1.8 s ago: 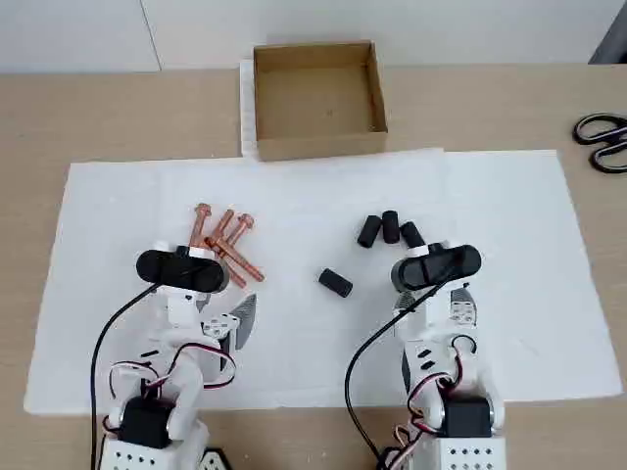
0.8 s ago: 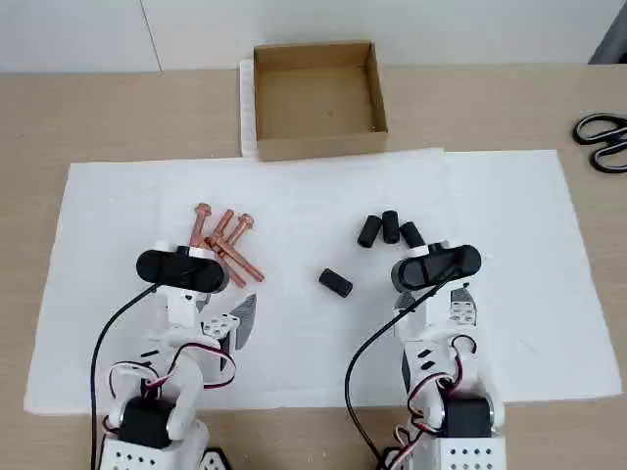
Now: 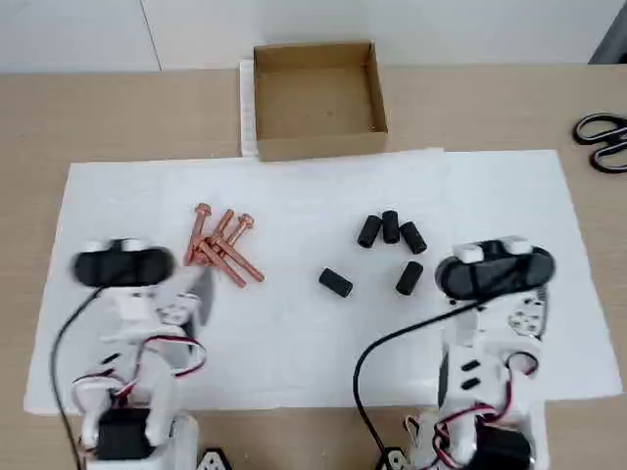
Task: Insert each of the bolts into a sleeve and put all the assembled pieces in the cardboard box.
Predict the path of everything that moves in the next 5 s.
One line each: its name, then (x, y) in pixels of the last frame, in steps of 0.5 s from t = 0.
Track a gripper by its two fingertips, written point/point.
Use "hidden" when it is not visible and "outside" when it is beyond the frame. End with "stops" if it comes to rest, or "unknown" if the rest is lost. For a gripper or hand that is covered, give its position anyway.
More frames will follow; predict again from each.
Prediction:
black cylindrical sleeve: (335, 283) (335, 283) (335, 283) (335, 283) (335, 283) (341, 284) (359, 273) (357, 277) (357, 279) (360, 276) (371, 268)
left gripper: (163, 269)/(211, 266) (145, 255)/(195, 254) (117, 263)/(164, 256) (88, 272)/(133, 258) (88, 272)/(133, 258) (88, 272)/(133, 258) (88, 272)/(133, 258) (90, 274)/(135, 260) (91, 275)/(136, 261) (106, 270)/(153, 261) (143, 251)/(189, 249)
right gripper: (460, 272)/(529, 268) (443, 240)/(500, 233) (384, 252)/(429, 236) (324, 264)/(359, 239) (318, 294)/(345, 264) (330, 293)/(350, 269) (350, 280)/(363, 262) (349, 285)/(361, 267) (349, 287)/(361, 269) (352, 284)/(364, 266) (364, 276)/(376, 258)

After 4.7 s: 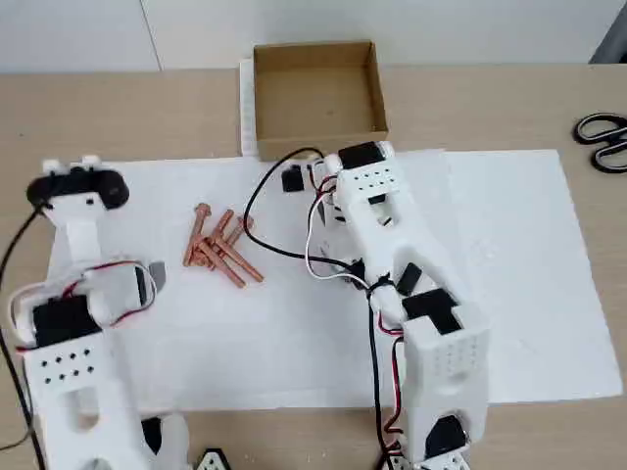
black cylindrical sleeve: (362, 273) (377, 264) (393, 255) (393, 255) (393, 255) (394, 252) (395, 250) (396, 249) hidden hidden (358, 251)
copper bolt: (236, 258) (236, 258) (236, 258) (236, 258) (237, 258) (239, 242) (242, 226) (247, 210) (256, 194) (256, 178) (244, 138)
left gripper: (117, 266)/(164, 260) (160, 241)/(207, 241) (204, 216)/(250, 221) (216, 264)/(262, 245) (214, 260)/(241, 244) (221, 239)/(243, 228) (229, 218)/(246, 211) (238, 198)/(251, 195) (246, 181)/(260, 177) (247, 163)/(261, 160) (234, 119)/(250, 119)
right gripper: (355, 282)/(366, 263) (370, 273)/(382, 254) (386, 263)/(397, 245) (386, 263)/(397, 245) (386, 263)/(397, 245) (387, 261)/(398, 243) (388, 259)/(400, 241) (387, 250)/(402, 235) (386, 232)/(404, 222) (368, 236)/(388, 227) (345, 254)/(367, 244)

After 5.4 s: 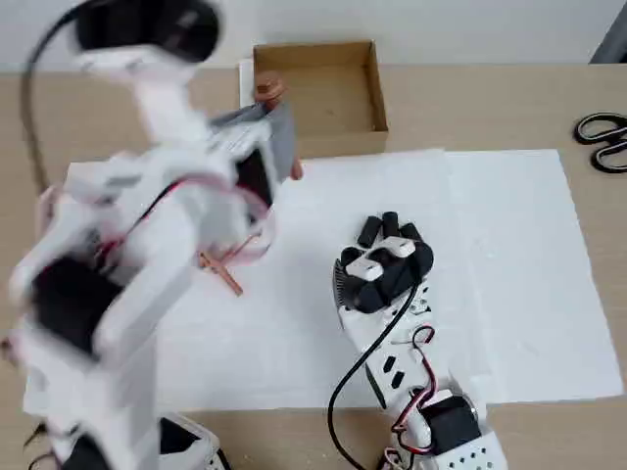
black cylindrical sleeve: (354, 261) (347, 265) (344, 267) (341, 269) (338, 271) stops
copper bolt: (280, 124) (298, 146) (293, 169) (300, 199) (320, 226) (320, 233) (321, 240) (322, 243) (323, 249) (324, 257) (327, 261)
left gripper: (266, 104)/(285, 104) (286, 129)/(303, 127) (280, 151)/(298, 150) (287, 182)/(306, 181) (308, 211)/(326, 211) (308, 219)/(325, 219) (308, 227)/(326, 227) (309, 230)/(326, 230) (310, 237)/(327, 238) (310, 245)/(329, 247) (312, 248)/(333, 253)
right gripper: (340, 262)/(363, 253) (333, 265)/(357, 255) (329, 268)/(355, 257) (327, 272)/(352, 260) (324, 275)/(349, 261) (321, 278)/(346, 264) stops

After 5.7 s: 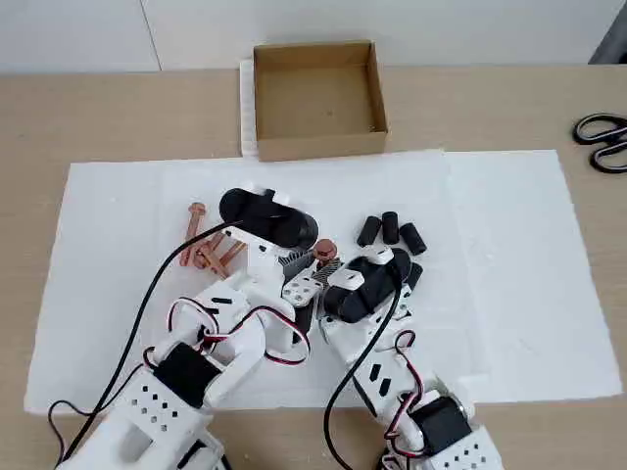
black cylindrical sleeve: (335, 274) hidden hidden hidden hidden hidden hidden (339, 114) stops
copper bolt: (331, 267) (333, 275) (369, 266) (423, 249) hidden hidden hidden hidden hidden (352, 100) (352, 100)
left gripper: (315, 253)/(339, 260) (293, 253)/(331, 272) (190, 240)/(242, 234) (106, 259)/(157, 247) (108, 268)/(158, 257) (111, 272)/(160, 262) stops
right gripper: (319, 278)/(344, 264) (318, 276)/(344, 264) (351, 264)/(379, 255) (412, 181)/(438, 175) (391, 68)/(413, 63) (339, 51)/(359, 46) (331, 51)/(360, 44) (336, 52)/(378, 44) (356, 83)/(404, 75) (377, 137)/(426, 131) (393, 221)/(439, 218)

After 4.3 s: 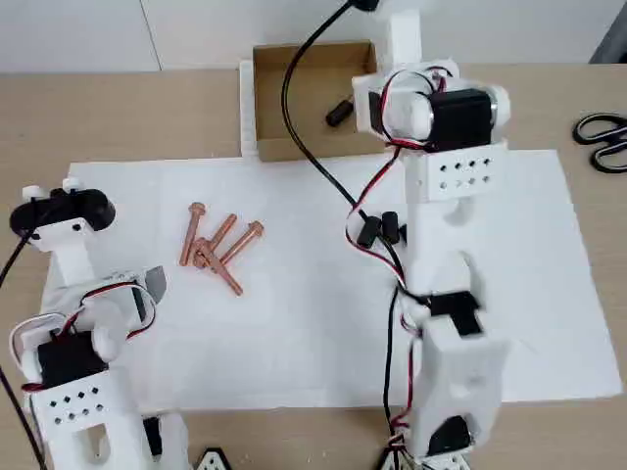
left gripper: (112, 274)/(162, 265) (112, 274)/(162, 265) (112, 274)/(162, 265) (112, 274)/(162, 265) (114, 277)/(164, 269) (118, 276)/(168, 269) (144, 272)/(192, 266) (182, 278)/(220, 264) (198, 277)/(229, 261) (201, 271)/(225, 256) (203, 265)/(221, 252)
right gripper: (370, 104)/(421, 96) (387, 188)/(434, 183) (394, 258)/(438, 264) (391, 273)/(431, 285) (396, 275)/(425, 285) (407, 273)/(430, 280) (415, 257)/(438, 261) (418, 259)/(441, 260) stops

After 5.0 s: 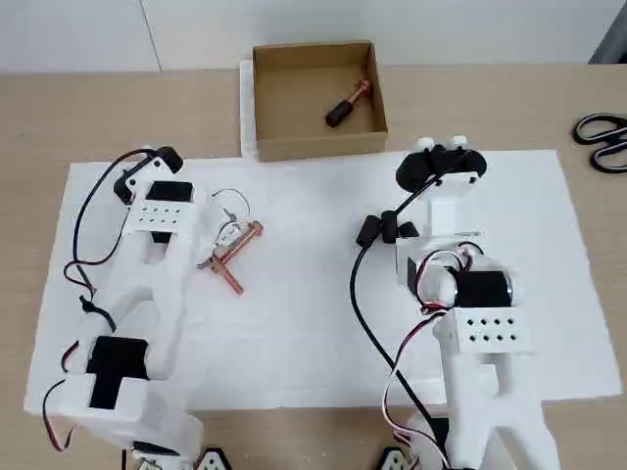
black cylindrical sleeve: hidden hidden hidden hidden hidden (421, 249) (395, 257) (382, 243) (366, 235) (341, 249) (329, 260)
copper bolt: (218, 266) (219, 265) (218, 265) (216, 258) (237, 219) (275, 179) (261, 164) (260, 191) (277, 201) (294, 200) (302, 212)
left gripper: (203, 265)/(221, 252) (204, 265)/(219, 253) (205, 264)/(218, 254) (204, 256)/(217, 246) (227, 210)/(240, 204) (266, 165)/(282, 162) (248, 143)/(271, 143) (244, 172)/(269, 171) (262, 185)/(284, 183) (282, 185)/(302, 183) (290, 198)/(310, 197)
right gripper: (419, 260)/(443, 259) (419, 260)/(443, 259) (419, 260)/(443, 259) (419, 260)/(443, 259) (423, 233)/(447, 228) (411, 244)/(437, 239) (380, 258)/(406, 249) (367, 244)/(394, 234) (351, 235)/(379, 223) (326, 246)/(353, 234) (314, 261)/(338, 243)

